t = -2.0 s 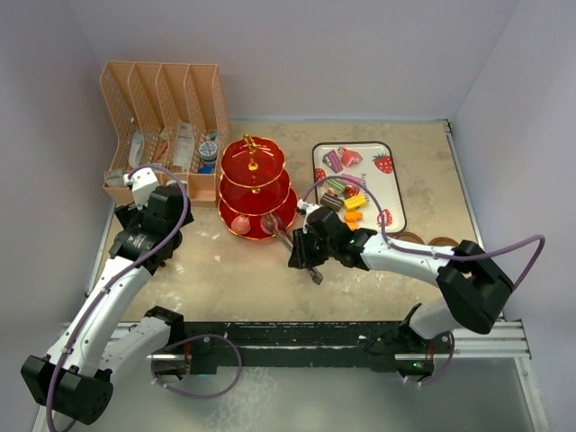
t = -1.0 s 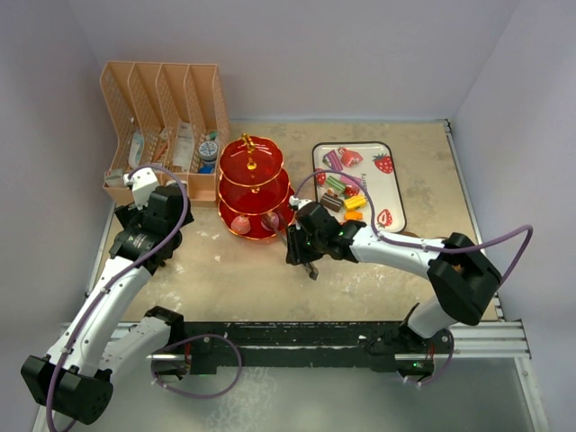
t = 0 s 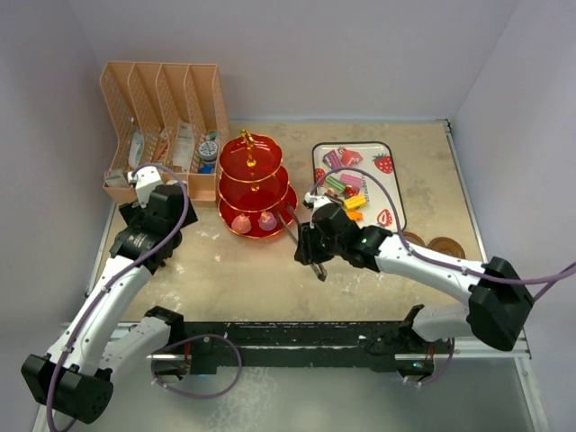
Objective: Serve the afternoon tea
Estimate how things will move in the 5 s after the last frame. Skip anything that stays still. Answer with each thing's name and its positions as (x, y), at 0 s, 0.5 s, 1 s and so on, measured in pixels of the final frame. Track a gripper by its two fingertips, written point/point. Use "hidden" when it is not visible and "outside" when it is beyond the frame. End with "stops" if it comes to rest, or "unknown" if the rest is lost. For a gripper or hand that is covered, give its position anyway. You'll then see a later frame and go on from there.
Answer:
metal tongs: (302, 243) (326, 238) (332, 206) (318, 207) (311, 219) (309, 248) (325, 249) (362, 211) (369, 189) (358, 179) (348, 176)
red three-tier cake stand: (256, 187) (256, 189) (256, 189) (254, 190) (251, 192) (247, 200) stops
pink cupcake: (241, 224) (241, 224) (241, 224) (238, 225) (234, 226) (224, 226) (221, 222) stops
purple cupcake: (267, 221) (267, 221) (267, 221) (264, 224) (261, 227) (246, 237) stops
robot's left gripper: (146, 223)/(181, 209) (184, 220)/(214, 207) (196, 222)/(224, 208) (204, 217)/(229, 204) (199, 217)/(224, 203) (191, 216)/(216, 202) (179, 220)/(205, 204) (158, 215)/(189, 198) (152, 223)/(185, 208) (150, 226)/(183, 211) (147, 227)/(180, 212)
robot's right gripper: (296, 256)/(306, 253) (319, 253)/(329, 252) (325, 216)/(334, 215) (308, 214)/(317, 211) (307, 236)/(314, 233) (306, 265)/(312, 261) (321, 268)/(327, 265) (370, 219)/(378, 220) (359, 200)/(367, 201) (352, 194)/(361, 195) (343, 191)/(352, 191)

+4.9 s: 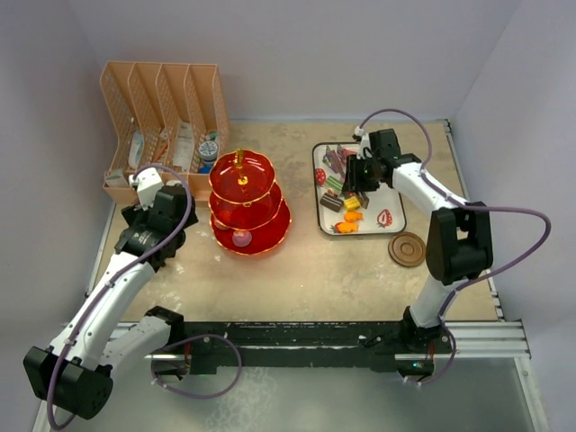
metal tongs: (348, 175) (347, 176) (347, 176) (347, 176) (347, 174) (347, 177) (347, 180) (348, 184) (352, 177) (361, 168) (361, 172)
robot's right gripper: (344, 190)/(352, 190) (344, 189)/(354, 188) (343, 193)/(353, 192) (343, 193)/(353, 192) (343, 186)/(353, 184) (343, 191)/(354, 189) (345, 193)/(352, 193) (344, 197)/(349, 198) (346, 191)/(354, 193) (353, 183)/(362, 185) (355, 186)/(365, 187)

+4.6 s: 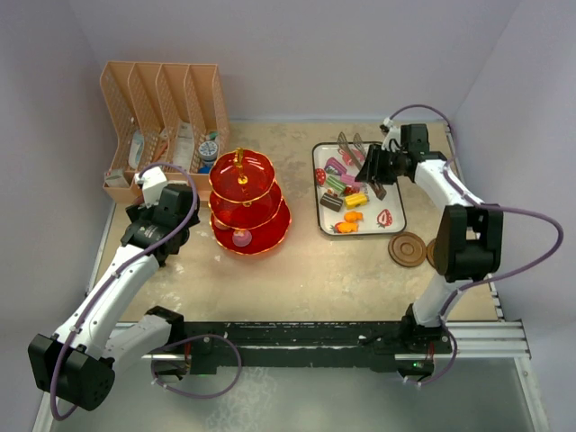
metal tongs: (364, 166) (359, 175) (354, 182) (349, 180) (350, 177) (357, 174) (362, 170) (356, 176) (353, 179) (348, 181) (348, 180)
robot's right gripper: (357, 180)/(366, 181) (349, 192)/(359, 192) (348, 199)/(357, 198) (345, 199)/(352, 198) (346, 192)/(352, 192) (351, 188)/(359, 189) (356, 185)/(366, 184) (353, 193)/(362, 192) (354, 198)/(364, 196) (349, 199)/(356, 197) (352, 195)/(354, 195)

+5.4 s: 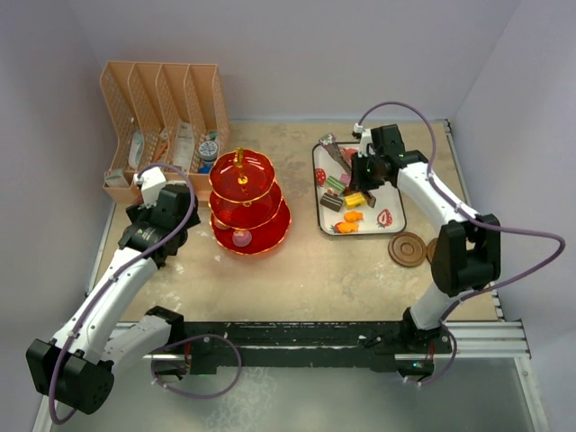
metal tongs: (348, 170) (335, 195) (326, 213) (318, 227) (308, 233) (295, 231) (286, 228) (284, 227) (288, 225) (291, 224) (306, 222)
purple cake wedge: (329, 143) (308, 163) (298, 183) (289, 200) (280, 210) hidden hidden hidden hidden hidden hidden
robot's right gripper: (350, 189)/(353, 188) (336, 214)/(339, 213) (327, 233)/(329, 233) (317, 245)/(319, 244) (306, 250)/(308, 249) (297, 248)/(299, 248) (286, 241)/(288, 241) (284, 244)/(288, 243) (286, 246)/(291, 244) (288, 239)/(294, 237) (302, 239)/(308, 238)

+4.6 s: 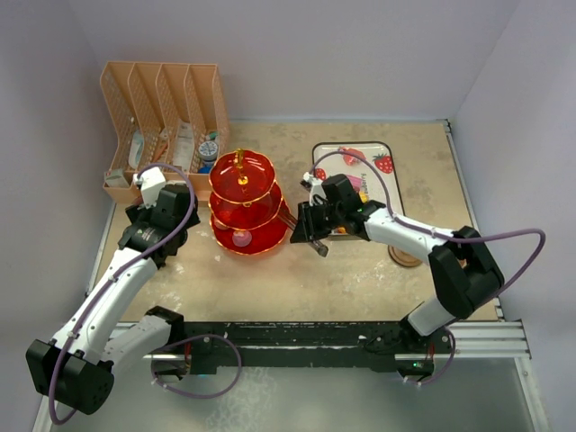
metal tongs: (292, 223) (310, 221) (333, 209) (359, 188) (384, 168) (378, 168) (371, 168) (360, 170) (349, 172) (352, 157) (357, 167)
pink strawberry cake wedge: (353, 156) (353, 156) (353, 156) (353, 156) (353, 156) (352, 156) (351, 156) (346, 156) (340, 156) (336, 157) (336, 158)
robot's right gripper: (291, 240)/(297, 238) (305, 238)/(312, 237) (325, 223)/(332, 222) (350, 197)/(355, 198) (375, 180)/(380, 181) (362, 184)/(368, 186) (361, 180)/(366, 181) (349, 188)/(354, 189) (341, 190)/(346, 190) (346, 171)/(352, 171) (350, 186)/(358, 187)

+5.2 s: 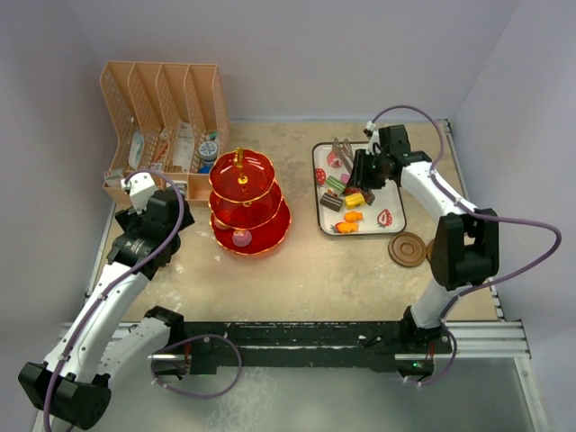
metal tongs: (356, 171) (356, 170) (356, 171) (355, 172) (353, 173) (355, 175) (357, 177) (354, 186) (342, 206) (330, 226) (323, 234)
pink strawberry cake wedge: (336, 158) (336, 158) (336, 158) (336, 158) (336, 158) (335, 156) (333, 155) (326, 162) (309, 186) (293, 209) (283, 220)
robot's right gripper: (348, 186)/(357, 186) (348, 184)/(356, 184) (350, 185)/(357, 185) (350, 186)/(357, 186) (349, 187)/(354, 187) (353, 193)/(356, 194) (357, 188)/(361, 188) (342, 202)/(346, 203) (324, 227)/(327, 228) (324, 243)/(327, 244) (318, 251)/(321, 252)

